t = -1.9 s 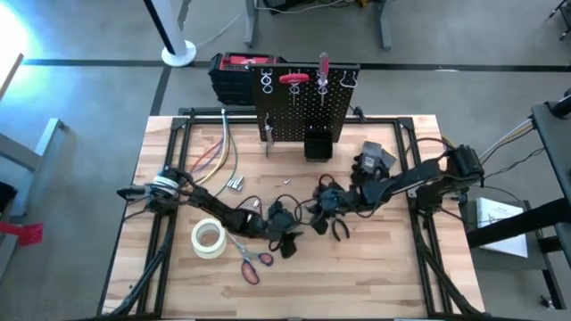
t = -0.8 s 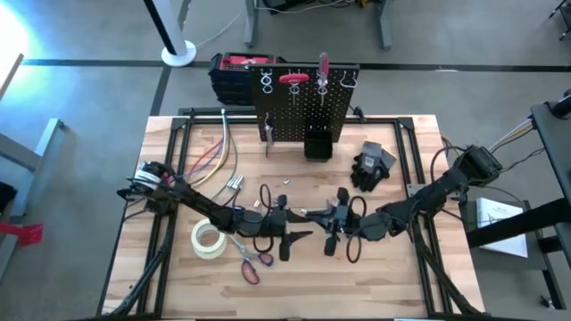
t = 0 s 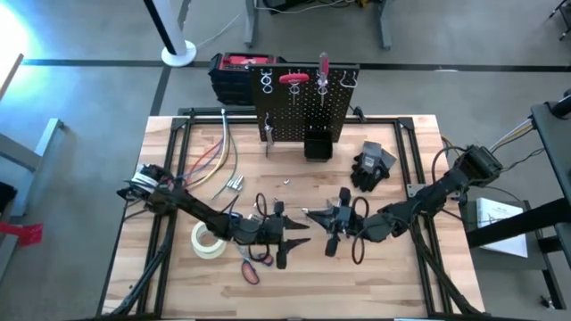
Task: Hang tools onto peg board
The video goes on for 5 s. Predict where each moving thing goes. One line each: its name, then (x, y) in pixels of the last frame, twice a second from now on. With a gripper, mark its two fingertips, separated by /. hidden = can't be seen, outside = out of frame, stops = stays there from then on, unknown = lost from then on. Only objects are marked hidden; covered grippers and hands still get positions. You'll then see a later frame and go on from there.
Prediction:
silver metal socket: (305, 210) (305, 214) (302, 214) (291, 193) (276, 159) (277, 155) (277, 150) (272, 144) stops
robot's left gripper: (310, 228)/(311, 238) (305, 214)/(308, 223) (309, 222)/(309, 224) (295, 198)/(295, 198) (276, 157)/(276, 157) (280, 146)/(280, 146) (278, 143)/(278, 143) (275, 148)/(277, 149) (268, 157)/(271, 159) (283, 166)/(285, 170) (291, 181)/(292, 184)
robot's right gripper: (308, 213)/(308, 213) (309, 213)/(309, 213) (307, 220)/(307, 220) (314, 211)/(314, 211) (316, 211)/(316, 211) (316, 210)/(316, 210) (317, 210)/(317, 210) (320, 207)/(320, 206) (340, 196)/(342, 194) (342, 188)/(342, 188) (324, 199)/(324, 199)

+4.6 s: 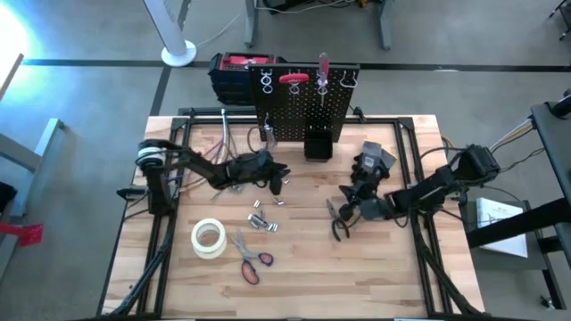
robot's left gripper: (287, 167)/(290, 170) (288, 183)/(289, 185) (279, 186)/(281, 189) (283, 179)/(287, 186) (287, 179)/(290, 183) (293, 176)/(294, 177) (311, 147)/(312, 148) (312, 140)/(318, 149) (308, 170)/(313, 179) (291, 168)/(296, 176) (283, 169)/(288, 177)
robot's right gripper: (339, 187)/(339, 187) (321, 200)/(321, 200) (309, 201)/(309, 201) (312, 212)/(313, 209) (313, 215)/(314, 209) (315, 215)/(316, 212) (315, 216)/(316, 214) (318, 216)/(319, 213) (338, 187)/(340, 185) (331, 168)/(332, 166) (336, 155)/(343, 148)

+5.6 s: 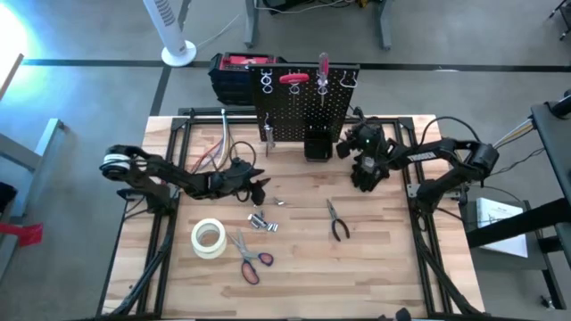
black pegboard: (303, 103) (298, 103) (287, 104) (274, 104) (265, 108) (264, 110) (264, 109) (264, 107) (265, 104) stops
robot's right gripper: (345, 133)/(347, 132) (335, 126)/(335, 126) (328, 123)/(328, 123) (310, 127)/(310, 127) (310, 154)/(310, 153) (310, 151)/(313, 147) (302, 167)/(303, 165) (304, 143)/(305, 142) (302, 149)/(302, 147) (298, 157)/(300, 148) (294, 155)/(296, 148)

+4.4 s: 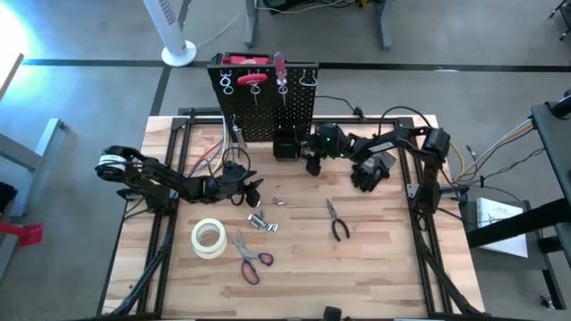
robot's left gripper: (257, 173)/(263, 179) (256, 173)/(262, 180) (256, 173)/(262, 180) (255, 173)/(261, 180) (270, 173)/(275, 178) (268, 172)/(274, 176) (254, 170)/(259, 175) (241, 156)/(247, 163) (214, 132)/(228, 142) (197, 116)/(211, 124) (198, 104)/(209, 113)
robot's right gripper: (299, 156)/(301, 147) (294, 155)/(296, 148) (297, 160)/(297, 155) (303, 161)/(303, 159) (300, 155)/(300, 155) (308, 139)/(308, 139) (303, 138)/(307, 133) (306, 128)/(310, 119) (302, 121)/(306, 113) stops

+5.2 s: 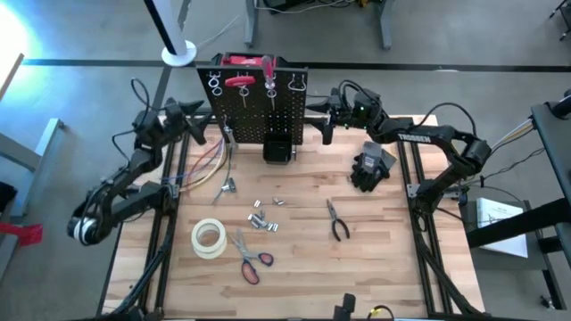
black pegboard: (255, 104) (258, 107) (260, 109) (266, 110) (282, 110) (298, 110) (313, 108) (324, 103) (329, 102) (325, 113) (317, 116)
silver metal socket: (294, 152) hidden hidden hidden hidden hidden (292, 152) (292, 152) (292, 154) (288, 172) (278, 212)
robot's left gripper: (205, 102)/(214, 112) (223, 97)/(227, 106) (230, 109)/(230, 111) (238, 121)/(238, 124) (251, 133)/(251, 136) (266, 125)/(266, 127) (281, 111)/(281, 114) (294, 103)/(294, 106) (300, 104)/(300, 107) (294, 115)/(293, 118) (284, 119)/(284, 121)
robot's right gripper: (303, 117)/(306, 108) (304, 112)/(307, 103) (294, 108)/(296, 104) (302, 118)/(302, 115) (321, 128)/(321, 125) (331, 123)/(332, 119) (348, 114)/(349, 110) (359, 108)/(361, 105) (363, 110)/(365, 106) (363, 117)/(364, 114) (348, 123)/(349, 120)

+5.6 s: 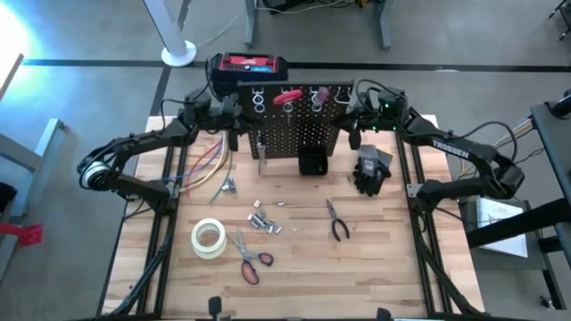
small silver socket: (296, 228) (305, 241) (313, 252) (320, 261) (325, 266) (326, 268) (325, 267) (323, 264) (320, 260) (317, 256) (313, 251)
robot's left gripper: (262, 118)/(262, 121) (263, 111)/(264, 115) (258, 113)/(259, 118) (255, 116)/(255, 121) (252, 110)/(254, 122) (237, 110)/(240, 127) (225, 131)/(228, 146) (231, 154)/(231, 167) (240, 158)/(240, 170) (245, 161)/(245, 173) (248, 163)/(249, 176)
robot's right gripper: (330, 123)/(331, 120) (329, 122)/(331, 116) (328, 125)/(330, 117) (328, 123)/(330, 112) (329, 125)/(331, 115) (342, 128)/(344, 116) (348, 144)/(350, 136) (338, 168)/(339, 165) (323, 163)/(323, 163) (322, 153)/(322, 153) (327, 160)/(327, 160)

